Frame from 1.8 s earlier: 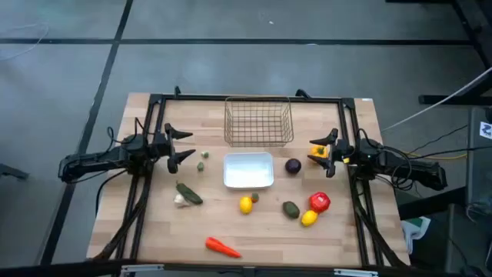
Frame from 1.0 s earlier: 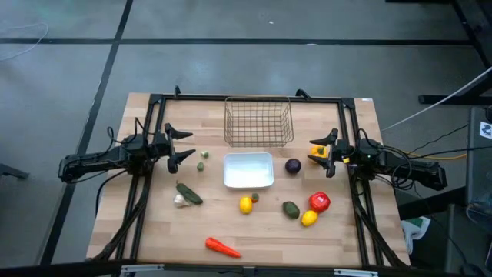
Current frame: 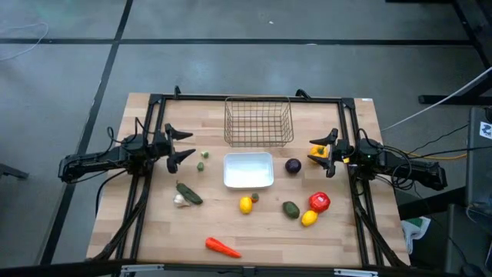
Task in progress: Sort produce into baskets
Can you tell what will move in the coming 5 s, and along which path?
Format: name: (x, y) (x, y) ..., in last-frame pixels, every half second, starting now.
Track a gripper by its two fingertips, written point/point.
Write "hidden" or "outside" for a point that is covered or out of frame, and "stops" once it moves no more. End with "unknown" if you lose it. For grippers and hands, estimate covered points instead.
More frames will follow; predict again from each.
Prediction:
robot's left gripper: (193, 136)/(195, 150) (193, 136)/(195, 150) (193, 135)/(194, 146) (195, 130)/(198, 142) (203, 135)/(208, 149) (204, 144)/(208, 157) (203, 148)/(207, 161) (204, 151)/(208, 162) (205, 152)/(208, 159) (206, 153)/(208, 158) (208, 155)/(210, 160)

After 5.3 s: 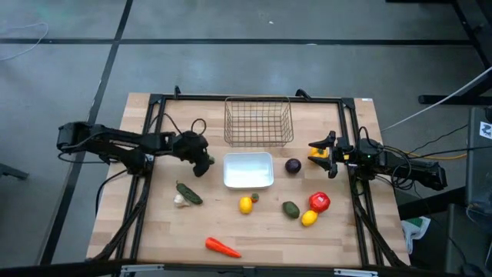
light green brussels sprout: (211, 159) (228, 162) (252, 170) (251, 173) hidden hidden (251, 183) (251, 183) (251, 183) (251, 183) hidden
robot's left gripper: (213, 160)/(215, 164) (231, 161)/(231, 165) (255, 169)/(255, 175) (252, 171)/(253, 177) (252, 167)/(254, 178) (258, 169)/(260, 181) (246, 193)/(255, 198) (241, 208)/(253, 208) (241, 206)/(253, 205) (242, 204)/(254, 203) (243, 204)/(255, 202)

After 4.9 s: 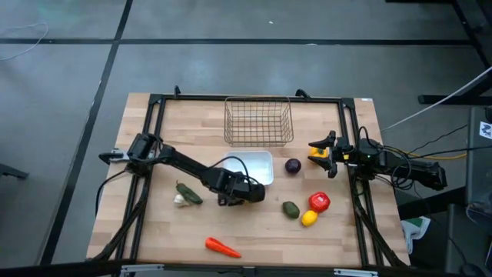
robot's left gripper: (244, 202)/(255, 201) (244, 208)/(255, 203) (247, 202)/(257, 195) (237, 198)/(247, 192) (220, 198)/(231, 194) (213, 192)/(225, 188) (213, 188)/(226, 189) (215, 185)/(227, 187) (217, 185)/(228, 188) (219, 187)/(229, 190) (223, 179)/(232, 183)

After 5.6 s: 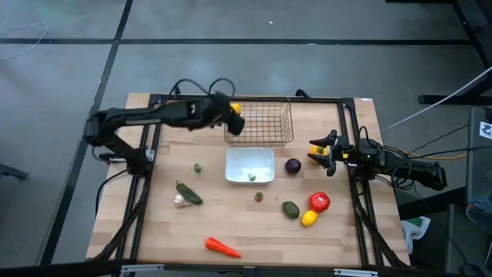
yellow lemon: (234, 109) (245, 111) (248, 114) (256, 118) (265, 122) (273, 119) stops
robot's left gripper: (230, 110)/(239, 115) (244, 114)/(251, 119) (244, 117)/(251, 122) (244, 117)/(251, 122) (243, 116)/(253, 123) (243, 104)/(252, 112) (231, 102)/(239, 113) (222, 126)/(229, 137) (226, 136)/(231, 148) stops
robot's right gripper: (307, 154)/(309, 142) (307, 154)/(309, 142) (307, 154)/(309, 142) (307, 154)/(309, 142) (308, 153)/(309, 142) (311, 144)/(314, 132) (305, 147)/(307, 133) (298, 162)/(296, 148) (299, 171)/(293, 158) stops

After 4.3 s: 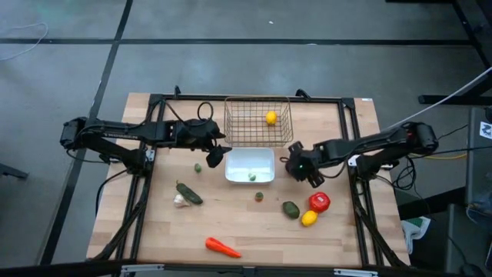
light green brussels sprout: (252, 177) (252, 177) (252, 177) (252, 177) (252, 177) (252, 177) (252, 177) (252, 177) (252, 177) (251, 177) (242, 179)
small purple cabbage: (293, 166) hidden hidden hidden hidden (265, 165) (262, 167) (261, 169) stops
robot's left gripper: (226, 137)/(231, 149) (226, 137)/(231, 149) (226, 137)/(231, 149) (226, 137)/(231, 149) (226, 137)/(231, 149) (226, 137)/(231, 149) (226, 137)/(231, 150) (226, 137)/(231, 150) (226, 137)/(231, 150) (226, 137)/(231, 150) (203, 146)/(212, 155)
robot's right gripper: (299, 173)/(292, 162) (299, 172)/(291, 161) (298, 171)/(291, 162) (297, 171)/(291, 162) (291, 166)/(285, 156) (274, 167)/(269, 157) (267, 172)/(261, 162) (266, 173)/(260, 163) (267, 175)/(260, 166) (268, 176)/(260, 164) (267, 173)/(260, 160)

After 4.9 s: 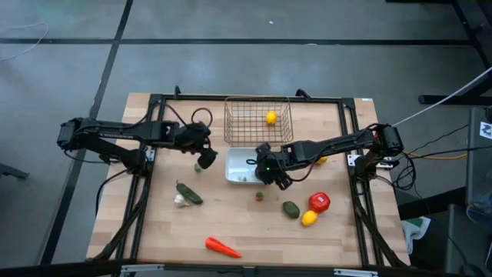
green brussels sprout: (198, 168) (198, 168) hidden hidden hidden hidden hidden hidden hidden (244, 167) (252, 167)
robot's left gripper: (209, 144)/(217, 154) (192, 155)/(204, 161) (191, 161)/(203, 166) (190, 167)/(203, 171) (194, 167)/(207, 172) (197, 168)/(205, 171) (200, 169)/(204, 171) (206, 167)/(211, 170) (239, 162)/(242, 165) (242, 167)/(245, 170) (241, 160)/(248, 167)
robot's right gripper: (268, 175)/(260, 162) (267, 167)/(260, 153) (283, 161)/(280, 145) (303, 157)/(304, 141) (312, 157)/(314, 142) (313, 157)/(317, 142) (317, 153)/(322, 138) (318, 152)/(323, 138) (318, 152)/(323, 138) (318, 153)/(323, 138) (317, 156)/(323, 137)

